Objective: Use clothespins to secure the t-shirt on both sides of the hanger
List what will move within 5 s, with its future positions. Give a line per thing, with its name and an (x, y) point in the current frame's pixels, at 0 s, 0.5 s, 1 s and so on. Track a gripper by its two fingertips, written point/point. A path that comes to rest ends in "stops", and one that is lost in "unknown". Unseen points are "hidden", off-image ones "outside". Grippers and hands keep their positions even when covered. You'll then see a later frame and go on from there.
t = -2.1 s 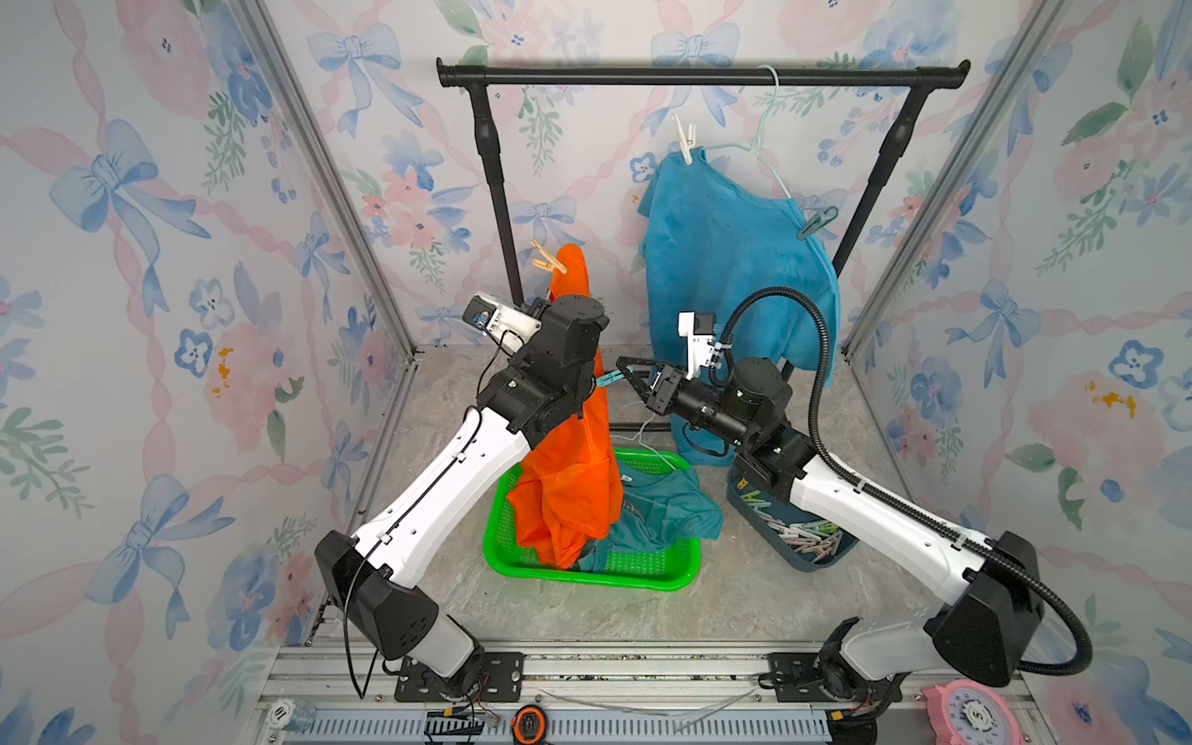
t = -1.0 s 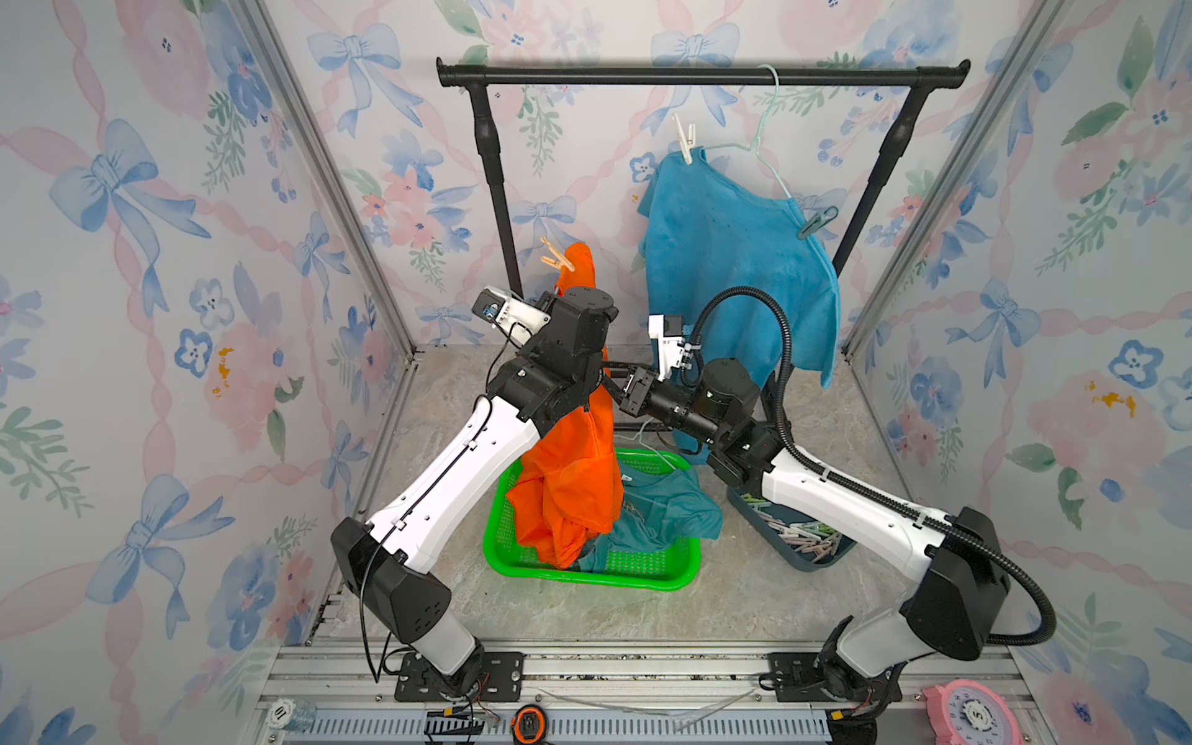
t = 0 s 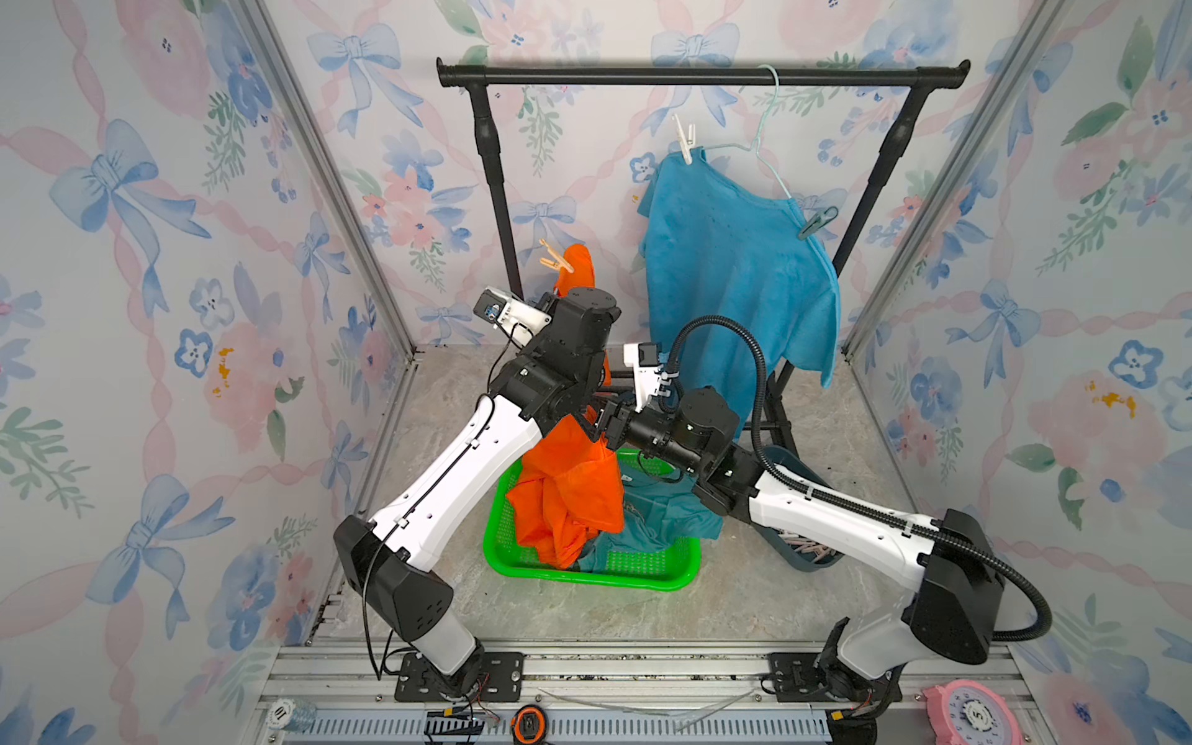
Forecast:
orange t-shirt: (568, 441) (568, 443) (568, 445) (554, 443) (557, 454) (566, 443) (573, 438) (580, 437) (604, 421) (637, 350) (694, 258)
light blue wire hanger: hidden hidden hidden (555, 343) (566, 369) (583, 363) (594, 355) (598, 350) (614, 320) (663, 204) (743, 91)
turquoise clothespin: hidden hidden hidden hidden hidden hidden hidden hidden hidden (572, 138) (642, 35)
peach clothespin: (555, 259) (558, 268) (564, 284) (613, 301) (658, 356) (680, 358) (697, 353) (701, 358) (713, 343) (790, 272) (873, 182)
robot's left gripper: (532, 306)/(533, 304) (532, 312)/(533, 310) (525, 322)/(527, 321) (545, 317)/(547, 317) (571, 343)/(574, 344) (587, 334)/(590, 336) (604, 324)/(606, 326) (599, 314)/(615, 327) (542, 295)/(589, 330) (499, 353)/(550, 382) (504, 378)/(552, 401)
robot's right gripper: (563, 396)/(578, 389) (583, 410)/(601, 399) (670, 381)/(685, 367) (708, 367)/(727, 353) (717, 363)/(730, 340) (707, 384)/(710, 360) (696, 390)/(695, 381) (697, 387)/(697, 386) (702, 380)/(702, 379) (763, 319)/(763, 318) (847, 219)/(848, 218)

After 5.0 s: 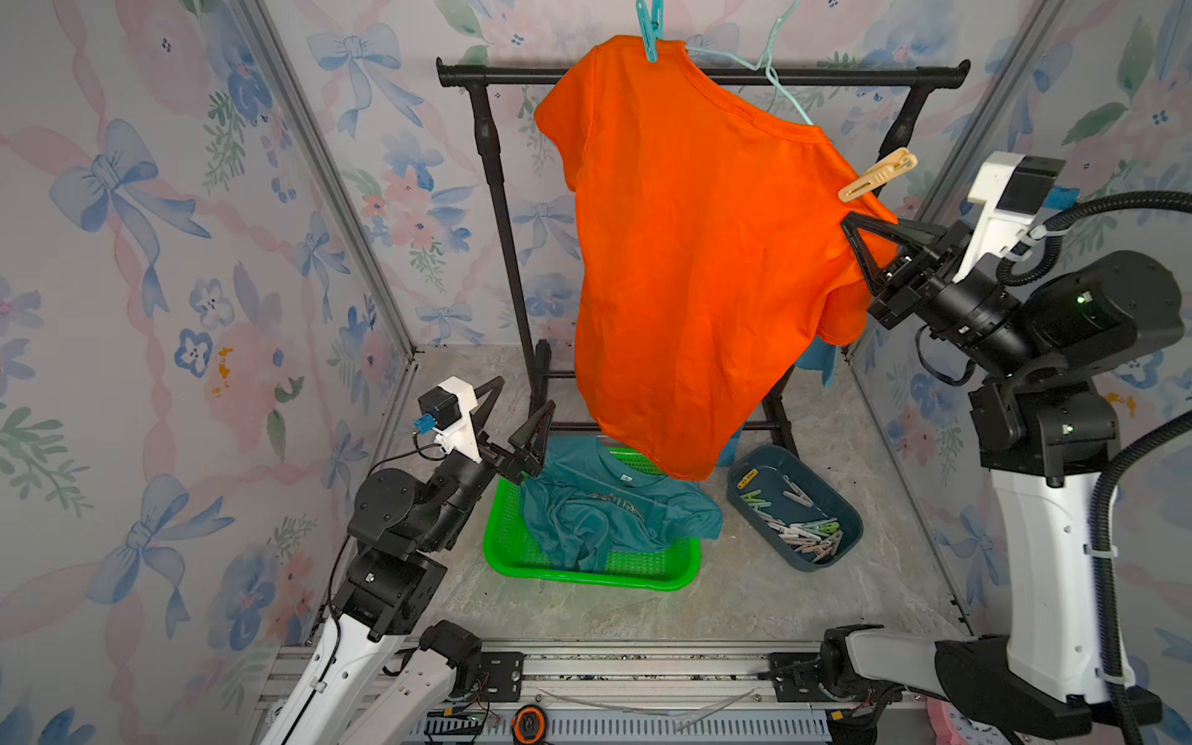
orange t-shirt: (698, 251) (732, 276) (723, 298) (707, 286) (693, 289) stops
light blue wire hanger: (749, 84) (756, 145) (749, 173) (726, 153) (707, 155) stops
turquoise clothespin: (648, 26) (683, 104) (682, 145) (664, 125) (645, 130) (637, 138) stops
peach clothespin: (879, 175) (853, 216) (834, 244) (802, 211) (776, 205) (767, 210) stops
robot's left gripper: (505, 379)/(553, 403) (508, 395)/(554, 416) (510, 398)/(555, 418) (511, 400)/(556, 420) (509, 400)/(554, 420) (521, 407)/(566, 420) (528, 418)/(572, 428) (526, 428)/(569, 437) stops
robot's right gripper: (849, 216)/(850, 215) (836, 250)/(837, 249) (818, 276)/(819, 275) (793, 234)/(793, 233) (758, 241)/(760, 241) (777, 263)/(811, 251) (753, 399)/(783, 396) (765, 449)/(788, 462) (776, 457)/(794, 466) (783, 475)/(802, 484) (773, 482)/(800, 494)

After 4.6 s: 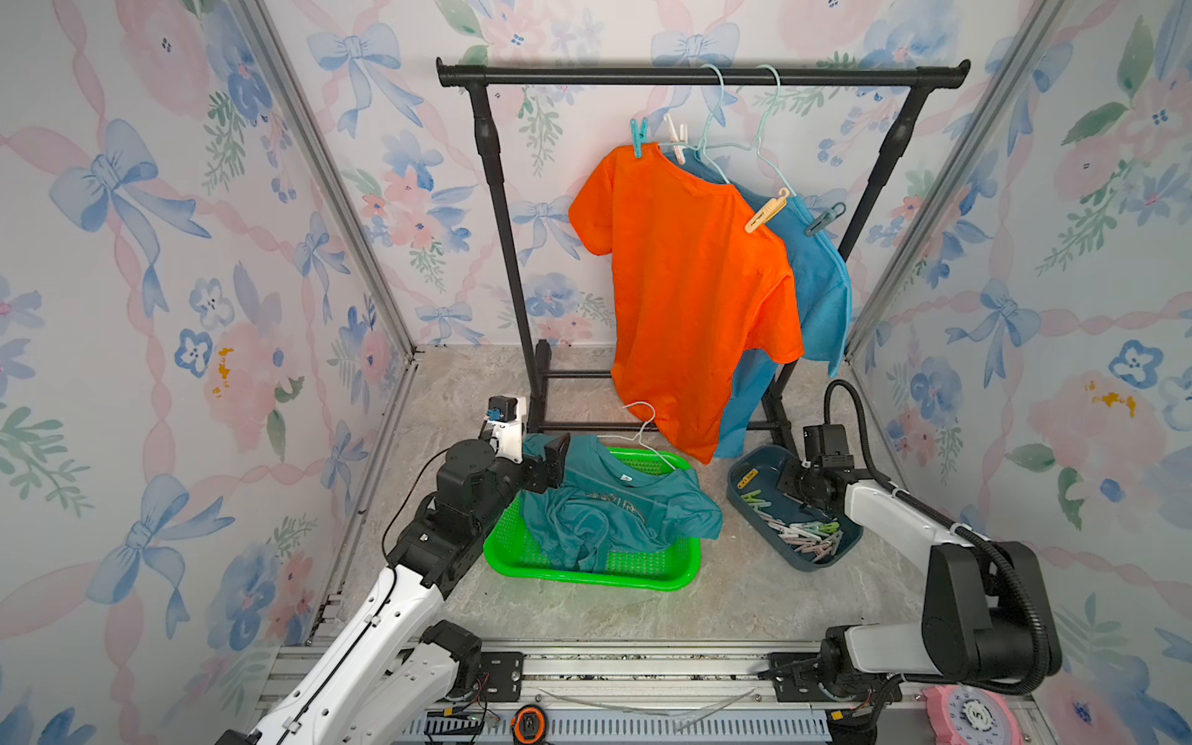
white clothespin: (795, 492) hidden (769, 490) (771, 490) (770, 489) (771, 483) (777, 475) (786, 447) (766, 430) (754, 417) (755, 414)
robot's left gripper: (525, 427)/(568, 437) (527, 428)/(570, 438) (527, 428)/(570, 438) (527, 429)/(571, 439) (528, 429)/(571, 439) (530, 430)/(573, 441) (537, 432)/(579, 445) (606, 448)/(637, 467) (695, 442)/(724, 462) (739, 430)/(757, 443) (752, 426)/(758, 430)
robot's right gripper: (780, 477)/(802, 486) (772, 482)/(797, 493) (752, 478)/(770, 486) (764, 462)/(775, 466) (763, 473)/(774, 476) (765, 475)/(769, 476) (784, 457)/(785, 457) (800, 429)/(800, 429) (775, 407)/(775, 407) (767, 396)/(767, 396) (773, 395)/(773, 395)

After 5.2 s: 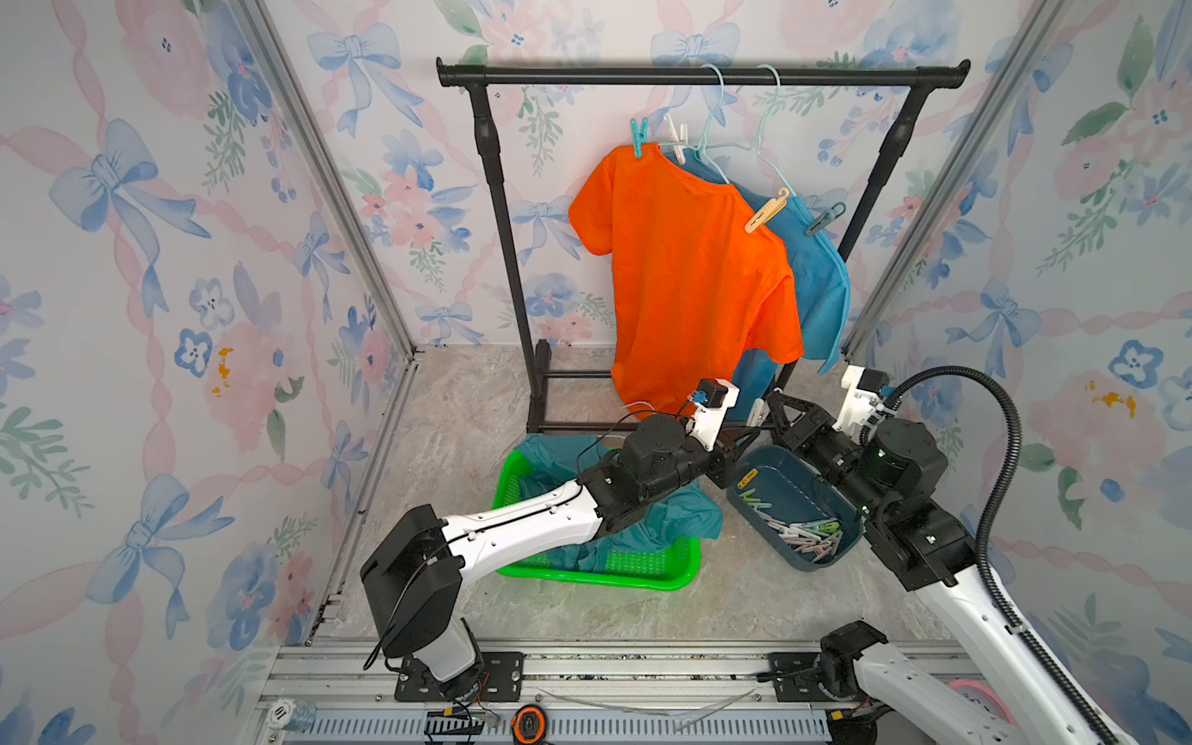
white wire hanger: (635, 449) (635, 449) (635, 449) (635, 449) (635, 449) (635, 449) (635, 449) (635, 449) (635, 449) (621, 429) (603, 405)
white clothespin: (756, 413) (743, 397) (745, 397) (743, 400) (740, 406) (739, 421) (744, 439) (747, 449) (747, 452) (754, 441) (762, 426)
robot's left gripper: (752, 425)/(758, 430) (734, 417)/(740, 421) (735, 417)/(740, 421) (734, 419)/(740, 423) (705, 420)/(726, 436) (621, 419)/(636, 423) (634, 433)/(656, 437) (638, 431)/(656, 437) (646, 425)/(653, 428) (642, 415)/(645, 415) (625, 368)/(628, 369)
robot's right gripper: (769, 395)/(775, 399) (758, 393)/(783, 400) (731, 393)/(752, 396) (729, 388)/(741, 390) (732, 387)/(741, 389) (734, 399)/(742, 401) (739, 420)/(747, 422) (743, 435)/(750, 438) (744, 438)/(750, 440) (746, 434)/(752, 437) (757, 412)/(763, 413)

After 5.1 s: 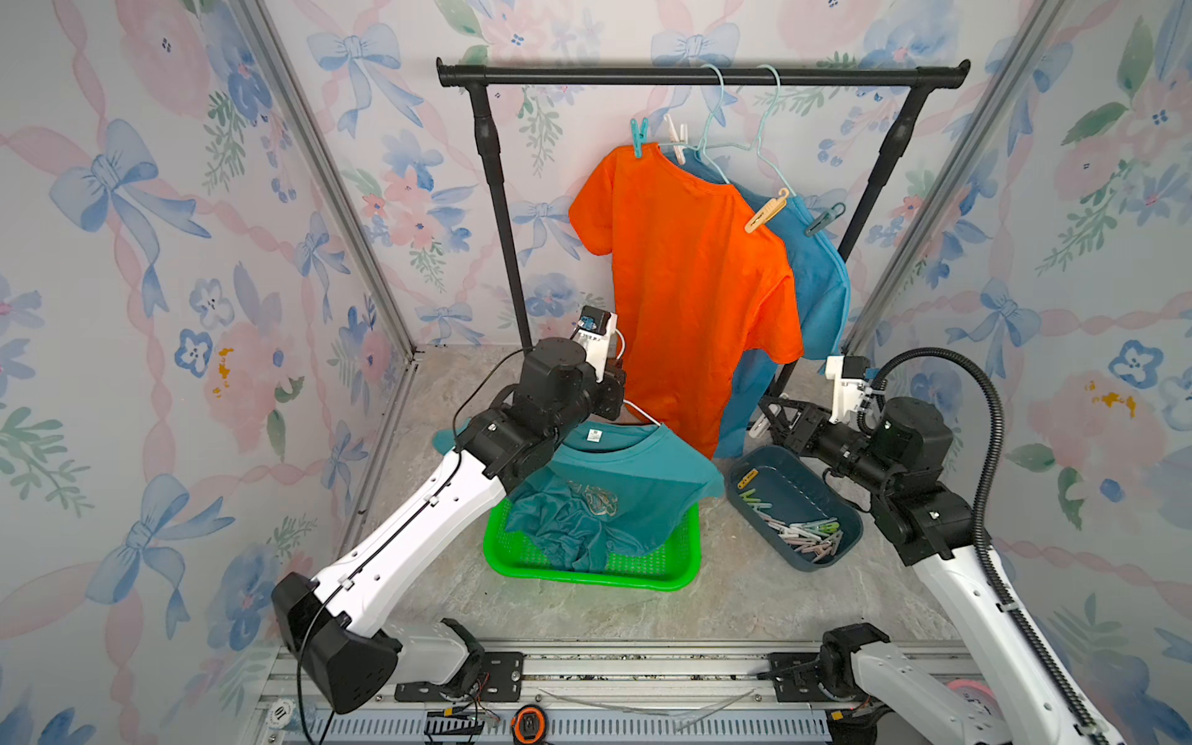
teal printed t-shirt: (594, 490) (583, 458) (603, 440) (609, 436) (608, 436) (608, 436) (608, 450) (609, 473) (602, 527) stops
white wire hanger: (600, 400) (589, 345) (607, 305) (618, 298) (618, 300) (618, 303) (614, 330) (607, 374) (603, 466) (605, 482) (605, 485)
white clothespin: (764, 423) (773, 350) (766, 289) (743, 302) (739, 321) (735, 342) (725, 373) (712, 412) (687, 495) stops
robot's left gripper: (617, 363)/(620, 364) (608, 297)/(612, 299) (634, 254)/(637, 256) (646, 247)/(649, 249) (647, 248)/(651, 250) (647, 248)/(650, 250) (649, 252)/(652, 253) (627, 330)/(630, 332) (615, 432)/(618, 433) (602, 445)/(624, 447) (574, 430)/(607, 436)
robot's right gripper: (762, 400)/(768, 402) (770, 332)/(774, 332) (761, 270)/(762, 267) (737, 286)/(736, 282) (728, 314)/(728, 309) (728, 336)/(727, 329) (731, 353)/(727, 333) (757, 363)/(761, 330) (768, 406)/(792, 416) (770, 470)/(795, 482) (794, 487)/(835, 516)

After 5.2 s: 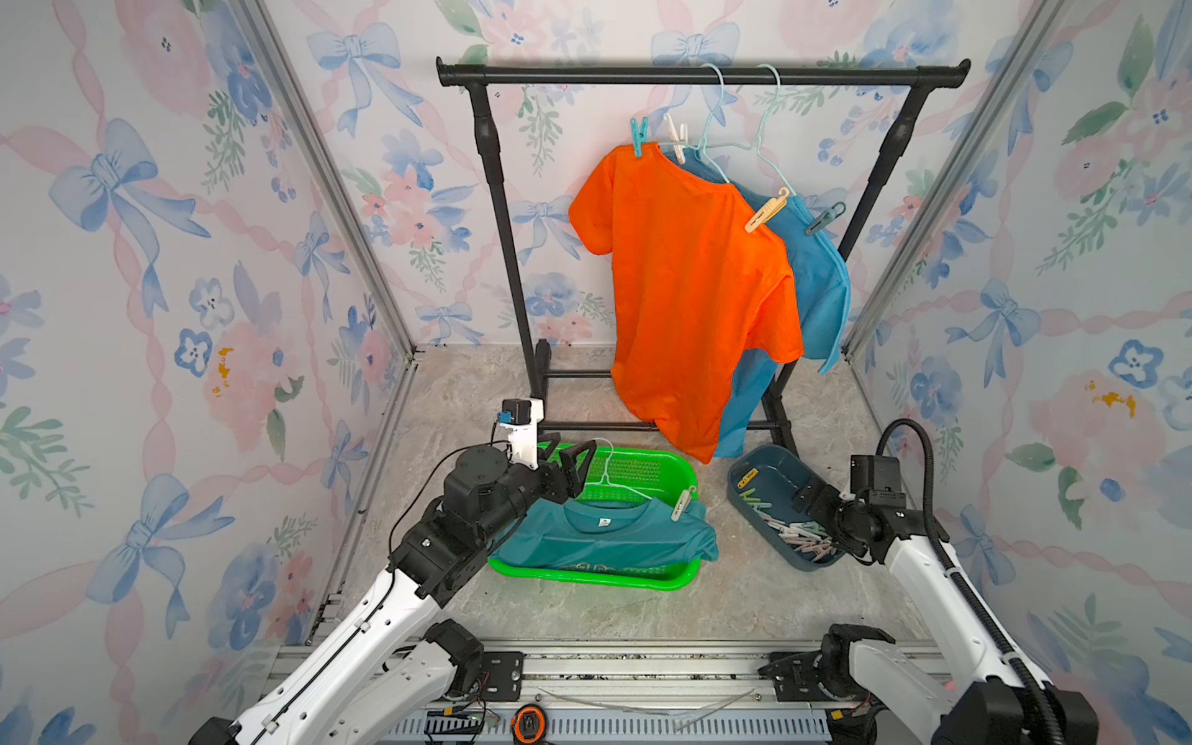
robot's left gripper: (561, 437)/(594, 445) (557, 456)/(591, 463) (551, 456)/(586, 462) (550, 456)/(585, 462) (552, 457)/(586, 463) (552, 459)/(586, 465) (554, 460)/(588, 466) (555, 461)/(589, 466) (555, 461)/(589, 466) (556, 462)/(590, 467) (602, 462)/(632, 473)
robot's right gripper: (795, 497)/(836, 527) (783, 500)/(821, 531) (766, 489)/(799, 514) (775, 491)/(791, 501) (774, 493)/(791, 504) (773, 496)/(784, 503) (775, 485)/(784, 491) (773, 488)/(782, 495) (772, 492)/(778, 496) (777, 484)/(779, 485) (786, 457)/(787, 458)

